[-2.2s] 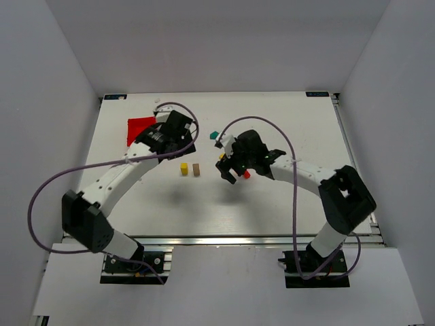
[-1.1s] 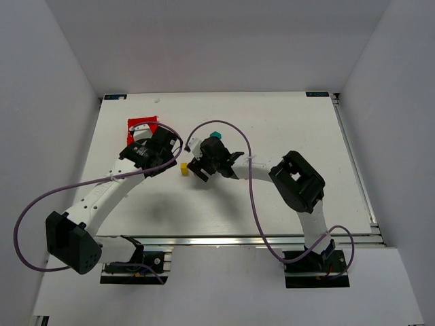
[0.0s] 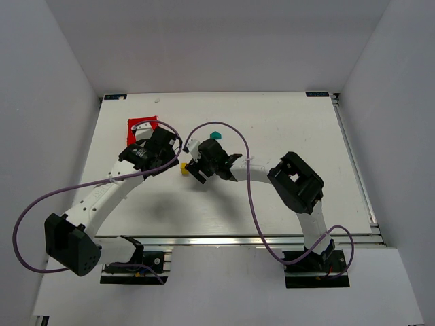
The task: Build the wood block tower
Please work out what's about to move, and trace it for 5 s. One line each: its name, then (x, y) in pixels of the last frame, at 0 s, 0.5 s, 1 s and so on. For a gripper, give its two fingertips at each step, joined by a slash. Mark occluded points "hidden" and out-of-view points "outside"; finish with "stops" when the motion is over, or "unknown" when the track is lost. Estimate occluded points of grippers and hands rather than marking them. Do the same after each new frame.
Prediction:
robot's right gripper: (196, 175)/(207, 159) (194, 174)/(206, 159) (193, 173)/(205, 159) (192, 172)/(203, 157) (200, 184)/(207, 166) (200, 180)/(202, 162) (197, 179)/(198, 162) (195, 176)/(195, 163) (195, 176)/(195, 166) stops

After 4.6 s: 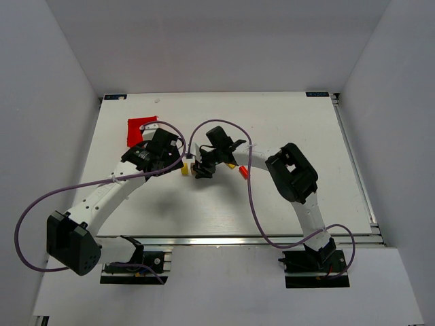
flat yellow plank: (228, 162) (228, 162) (228, 162) (228, 162) (228, 162) (228, 162) (228, 162) (227, 161) (215, 157) (191, 157) (187, 165)
robot's left gripper: (153, 171)/(175, 164) (153, 172)/(176, 165) (154, 172)/(176, 165) (154, 172)/(176, 165) (154, 172)/(177, 166) (155, 173)/(177, 166) (154, 171)/(177, 164) (154, 170)/(176, 163) (149, 168)/(172, 161) (141, 164)/(165, 158) (142, 166)/(167, 162)
robot's right gripper: (195, 178)/(195, 168) (195, 178)/(195, 168) (195, 176)/(195, 168) (195, 176)/(195, 165) (196, 174)/(196, 163) (197, 176)/(197, 162) (216, 166)/(223, 151) (230, 163)/(235, 156) (218, 154)/(220, 149) (191, 159)/(191, 153) (190, 166)/(190, 160)

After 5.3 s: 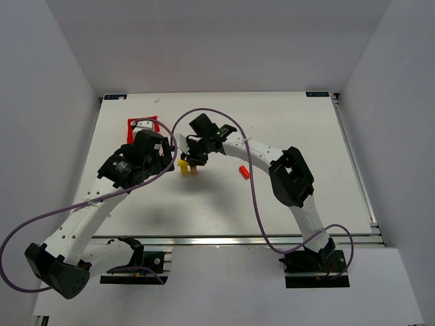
robot's left gripper: (143, 166)/(167, 162) (143, 166)/(168, 162) (144, 166)/(169, 162) (144, 166)/(169, 162) (144, 166)/(169, 162) (145, 166)/(169, 163) (145, 166)/(169, 163) (145, 167)/(169, 164) (145, 166)/(169, 162) (153, 163)/(176, 158) (164, 160)/(187, 155)
robot's right gripper: (190, 165)/(190, 160) (191, 165)/(190, 160) (190, 167)/(190, 162) (190, 167)/(190, 162) (191, 168)/(191, 163) (192, 171)/(191, 161) (191, 171)/(191, 158) (191, 171)/(190, 156) (201, 176)/(203, 155) (243, 175)/(257, 165) (244, 176)/(255, 169)

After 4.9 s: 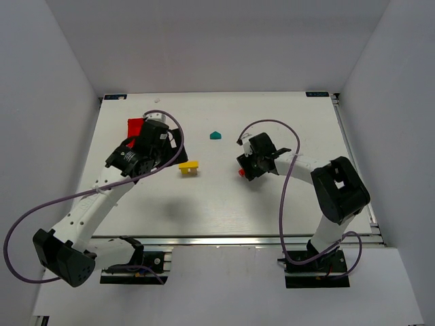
red cylinder block: (245, 171) (243, 169) (241, 167) (230, 156) (221, 146) (218, 143) (216, 142) (215, 143) (217, 145) (223, 149) (220, 160)
robot's left gripper: (162, 160)/(185, 155) (167, 159)/(190, 155) (167, 160)/(189, 157) (167, 160)/(190, 158) (168, 161)/(191, 159) (167, 161)/(190, 159) (166, 161)/(189, 159) (166, 161)/(189, 159) (166, 161)/(189, 159) (188, 155)/(207, 155) (200, 158)/(216, 157)
robot's right gripper: (246, 176)/(256, 170) (242, 178)/(253, 167) (243, 167)/(243, 148) (246, 176)/(242, 160) (229, 159)/(232, 142) (217, 145)/(219, 127) (216, 151)/(218, 135) (216, 148)/(217, 140) (220, 151)/(221, 147) (223, 156)/(225, 150) (216, 163)/(217, 158)

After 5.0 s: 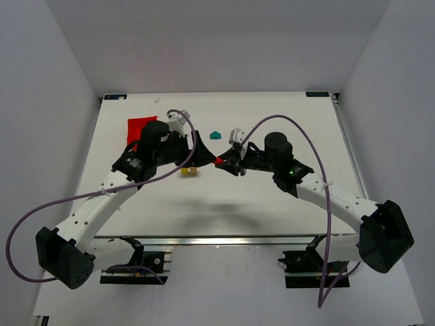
red cylinder block: (220, 161) (216, 162) (215, 163) (202, 156) (190, 157) (186, 158) stops
robot's left gripper: (201, 158)/(216, 158) (207, 158)/(214, 158) (208, 160)/(213, 160) (194, 151)/(200, 150) (180, 152)/(187, 151) (182, 154)/(189, 153) (183, 155)/(190, 155) stops
robot's right gripper: (215, 164)/(217, 158) (213, 166)/(214, 160) (212, 167)/(213, 160) (214, 171)/(224, 150) (241, 169)/(258, 157) (245, 170)/(262, 158) stops

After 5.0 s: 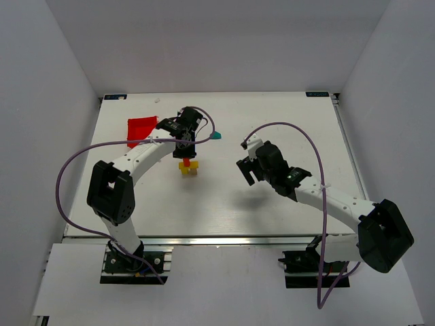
robot's left gripper: (182, 157)/(189, 157) (183, 157)/(190, 157) (182, 158)/(191, 158) (179, 158)/(195, 158) (173, 150)/(195, 149) (156, 146)/(180, 143) (155, 149)/(179, 147) (155, 150)/(179, 148) (155, 150)/(179, 148) (155, 151)/(179, 148) (151, 152)/(175, 148)
robot's right gripper: (247, 171)/(265, 159) (247, 172)/(265, 159) (248, 173)/(265, 160) (248, 173)/(265, 160) (241, 170)/(256, 156) (224, 144)/(230, 128) (218, 138)/(221, 123) (213, 139)/(214, 126) (213, 140)/(214, 130) (213, 138)/(214, 133) (214, 138)/(215, 133)

